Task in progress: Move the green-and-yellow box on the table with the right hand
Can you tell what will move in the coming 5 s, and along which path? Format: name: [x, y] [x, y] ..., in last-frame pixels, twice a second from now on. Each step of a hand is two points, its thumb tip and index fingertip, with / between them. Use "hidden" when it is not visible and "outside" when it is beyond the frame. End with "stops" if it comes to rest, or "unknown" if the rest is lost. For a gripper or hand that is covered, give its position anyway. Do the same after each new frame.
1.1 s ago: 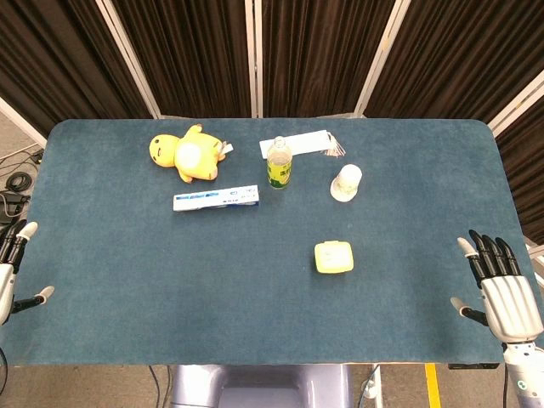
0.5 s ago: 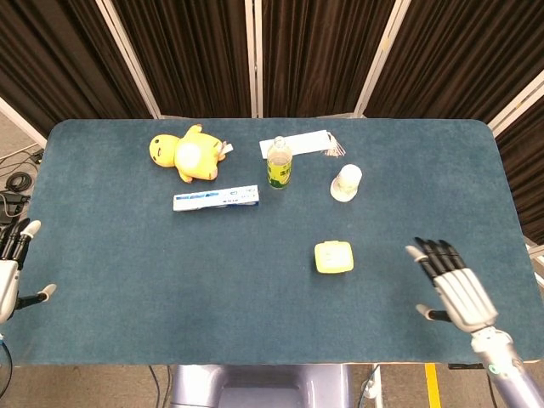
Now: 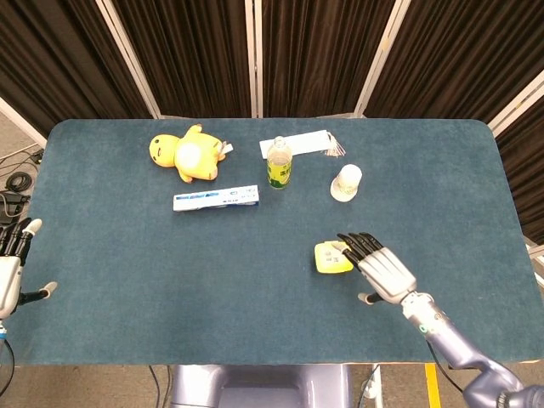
green box with yellow lid: [334, 257] [334, 257] [331, 261] [338, 275] [348, 281] [348, 278] [348, 278] [347, 278] [342, 278] [341, 279] [351, 292]
right robot hand: [360, 296]/[332, 244] [340, 273]/[319, 235] [336, 275]/[319, 242] [346, 286]/[326, 250] [357, 284]/[335, 239] [362, 286]/[338, 237] [369, 301]/[338, 257] [357, 300]/[328, 261] [348, 295]/[326, 259] [346, 296]/[328, 256] [354, 306]/[334, 268]

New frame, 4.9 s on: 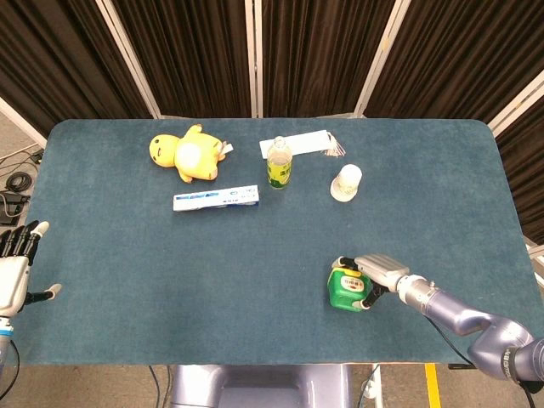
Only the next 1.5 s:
right robot hand: [353, 303]/[332, 265] [356, 297]/[337, 261] [360, 276]/[341, 230] [367, 274]/[347, 215]

